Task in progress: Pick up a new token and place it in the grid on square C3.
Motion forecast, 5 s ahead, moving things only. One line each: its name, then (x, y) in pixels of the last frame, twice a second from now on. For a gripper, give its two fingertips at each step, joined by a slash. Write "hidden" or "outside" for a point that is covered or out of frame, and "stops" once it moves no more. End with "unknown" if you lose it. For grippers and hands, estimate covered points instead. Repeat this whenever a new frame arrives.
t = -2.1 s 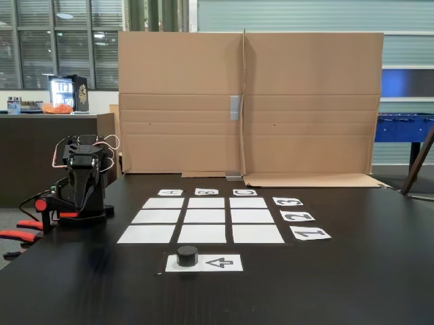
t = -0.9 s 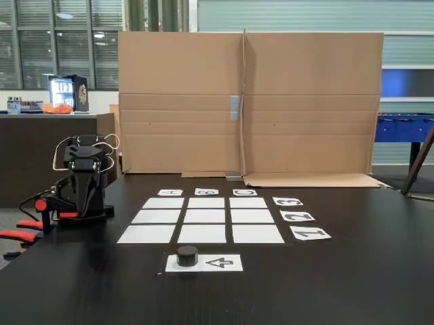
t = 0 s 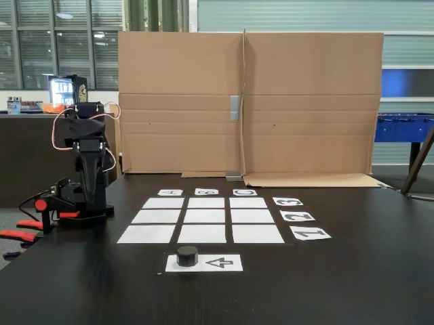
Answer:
black cylindrical token: (187, 256) (187, 256) (187, 256) (187, 256) (187, 256) (187, 256) (187, 256) (187, 256) (184, 254) (181, 253) (196, 223)
gripper: (89, 206)/(90, 198) (91, 210)/(93, 202) (103, 209)/(109, 204) (132, 214)/(146, 215) (153, 229)/(171, 236) (167, 236)/(189, 244) (174, 242)/(197, 253) (177, 249)/(201, 262) (178, 254)/(186, 258) (177, 254)/(185, 258) (189, 226)/(198, 227)

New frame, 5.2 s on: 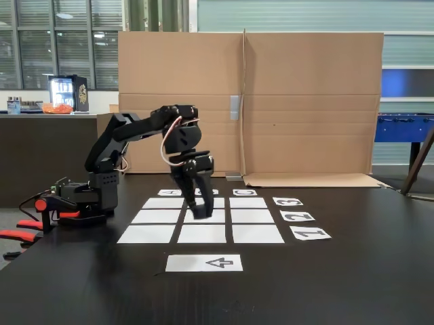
black cylindrical token: (202, 211) (222, 189) (230, 178) (233, 177) (238, 180) (242, 184) (244, 187) (244, 189) (245, 192) (246, 195) (246, 198)
gripper: (197, 215)/(207, 215) (217, 192)/(228, 191) (225, 181)/(237, 179) (226, 180)/(237, 178) (233, 183)/(244, 181) (239, 188)/(249, 185) (240, 192)/(250, 189) (240, 194)/(250, 191) (240, 193)/(250, 190) (237, 198)/(255, 193) (240, 182)/(267, 172)

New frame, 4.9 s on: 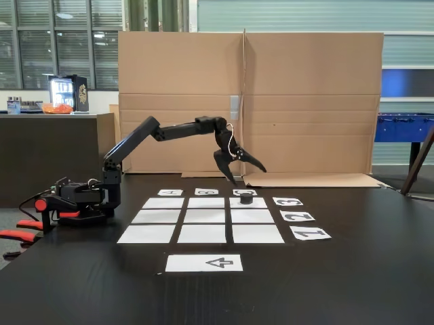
gripper: (239, 186)/(265, 177) (245, 156)/(271, 137) (237, 124)/(258, 91) (189, 102)/(200, 57) (130, 118)/(135, 69) (98, 159)/(99, 144) (96, 186)/(96, 186) (95, 211)/(95, 211) (95, 213)/(95, 213) (91, 214)/(91, 214) (82, 213)/(82, 213)

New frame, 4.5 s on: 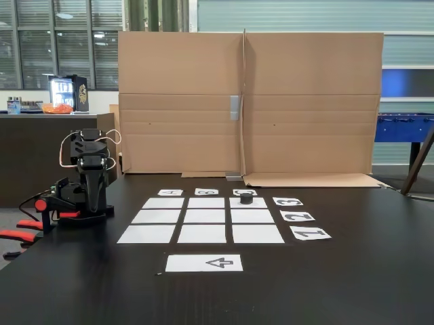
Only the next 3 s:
gripper: (91, 214)/(91, 214) (82, 213)/(82, 213) stops

